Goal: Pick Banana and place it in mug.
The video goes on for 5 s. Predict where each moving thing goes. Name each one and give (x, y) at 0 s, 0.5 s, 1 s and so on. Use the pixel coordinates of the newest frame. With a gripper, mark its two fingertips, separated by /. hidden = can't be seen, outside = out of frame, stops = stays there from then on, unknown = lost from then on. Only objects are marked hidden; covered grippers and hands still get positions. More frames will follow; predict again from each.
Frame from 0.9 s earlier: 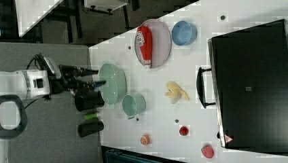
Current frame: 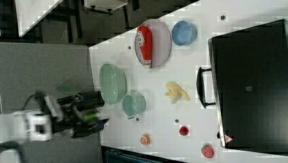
yellow peeled toy banana: (176, 92) (176, 92) (176, 92) (176, 92) (175, 92) (175, 92) (154, 95) (126, 99) (111, 106) (102, 112) (105, 110)
black robot gripper: (100, 109)/(109, 119) (123, 102)/(132, 113) (146, 96)/(155, 106) (170, 89)/(178, 100) (172, 91)/(179, 99) (173, 94)/(178, 98) (152, 97)/(156, 102) (122, 101)/(127, 107) (107, 108)/(111, 113) (98, 113)/(102, 118) (101, 110)/(105, 115)

